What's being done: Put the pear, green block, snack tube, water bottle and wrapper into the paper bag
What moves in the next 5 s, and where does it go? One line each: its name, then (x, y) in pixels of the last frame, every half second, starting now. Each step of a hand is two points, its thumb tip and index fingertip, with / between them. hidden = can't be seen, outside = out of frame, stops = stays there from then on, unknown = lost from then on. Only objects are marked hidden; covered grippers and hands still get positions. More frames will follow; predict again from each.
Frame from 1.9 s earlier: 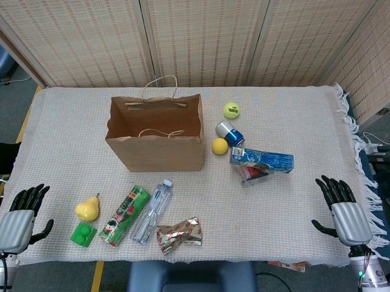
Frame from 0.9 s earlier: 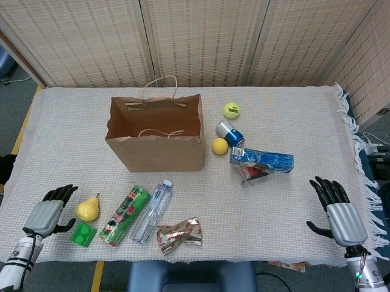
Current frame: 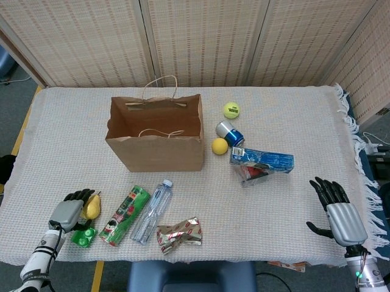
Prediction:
yellow pear: (90, 208) (91, 204) (64, 168) (58, 127) (122, 111) (150, 122) (171, 141) hidden hidden hidden hidden
left robot hand: (90, 221)/(94, 191) (91, 218)/(94, 192) (72, 182)/(61, 156) (69, 142)/(52, 113) (127, 128)/(120, 96) (148, 126)/(144, 90) (131, 133)/(128, 100) (76, 165)/(80, 150) (66, 220)/(71, 185) (76, 242)/(87, 209) (79, 253)/(92, 220)

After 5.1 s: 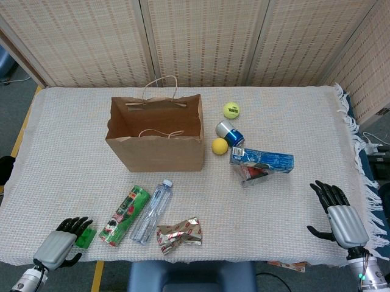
green toy block: (83, 237) (83, 237) (80, 235) (70, 203) (69, 123) (133, 112) hidden (163, 142) stops
left robot hand: (80, 255)/(92, 221) (88, 251)/(99, 219) (83, 244)/(90, 227) (77, 210)/(80, 193) (77, 129)/(74, 109) (140, 117)/(140, 99) (151, 127)/(150, 93) (92, 146)/(96, 136) (79, 189)/(87, 172) (97, 210)/(113, 201) (110, 226)/(127, 215)

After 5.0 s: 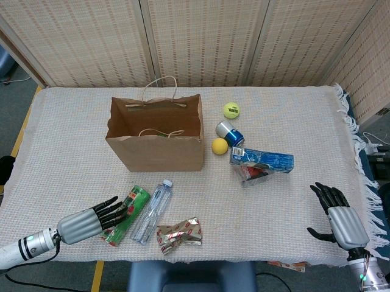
green snack tube: (125, 216) (127, 216) (126, 213) (123, 211) (120, 212) (99, 187) (57, 140) (77, 120) (108, 122) (129, 130) (144, 129)
left robot hand: (110, 226)/(127, 215) (122, 234)/(137, 227) (119, 229)/(137, 221) (116, 226)/(133, 218) (113, 226)/(128, 221) (96, 202)/(111, 193) (53, 169)/(70, 137) (79, 151)/(82, 106) (110, 151)/(111, 106) (128, 157)/(134, 115) (142, 157)/(150, 114)

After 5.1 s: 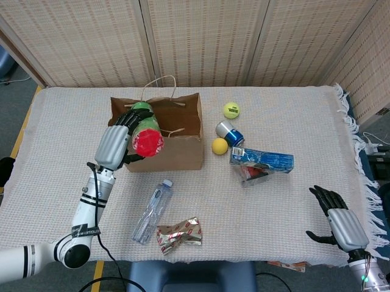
green snack tube: (146, 129) (155, 134) (157, 133) (166, 137) (172, 141) stops
clear water bottle: (152, 213) (152, 213) (152, 213) (152, 213) (152, 213) (152, 213) (152, 213) (152, 213) (152, 212) (149, 209) (123, 189)
left robot hand: (144, 157)/(152, 114) (152, 154)/(157, 115) (153, 145)/(152, 106) (145, 138)/(143, 103) (120, 154)/(124, 125) (95, 189)/(105, 168) (121, 218)/(137, 209) (143, 232)/(160, 226) (150, 234)/(167, 228) (144, 232)/(159, 226) (120, 213)/(133, 204)

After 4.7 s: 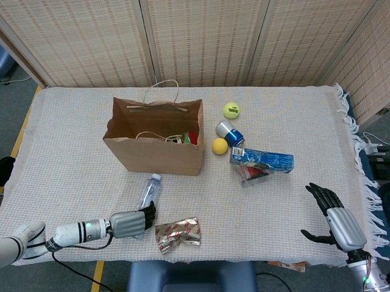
clear water bottle: (146, 207) (104, 174) (64, 139) (87, 125) (113, 129) (142, 132) (166, 132) (170, 133) stops
left robot hand: (139, 230)/(152, 224) (104, 198)/(116, 186) (69, 162)/(81, 142) (96, 146)/(94, 111) (121, 148)/(121, 115) (145, 152)/(145, 117) (152, 151)/(153, 119) (125, 155)/(130, 140) (110, 200)/(122, 190) (130, 250)/(153, 230) (149, 259)/(173, 239)

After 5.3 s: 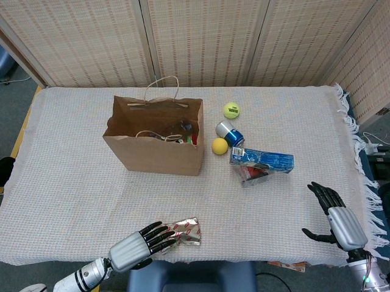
silver and red wrapper: (177, 235) (177, 235) (177, 235) (179, 231) (173, 225) (152, 214) (121, 193) (75, 156) (94, 129) hidden hidden
left robot hand: (151, 260)/(175, 241) (160, 265)/(183, 245) (168, 261)/(191, 241) (170, 253)/(187, 238) (167, 239)/(177, 231) (151, 223)/(156, 216) (121, 199)/(125, 192) (74, 157)/(76, 149) (92, 128)/(94, 119) (129, 122)/(129, 103) (155, 124)/(153, 90)
right robot hand: (303, 229)/(308, 185) (303, 229)/(308, 184) (308, 220)/(319, 176) (308, 218)/(323, 175) (308, 217)/(325, 173) (307, 217)/(324, 173) (307, 217)/(324, 174) (306, 218)/(323, 174) stops

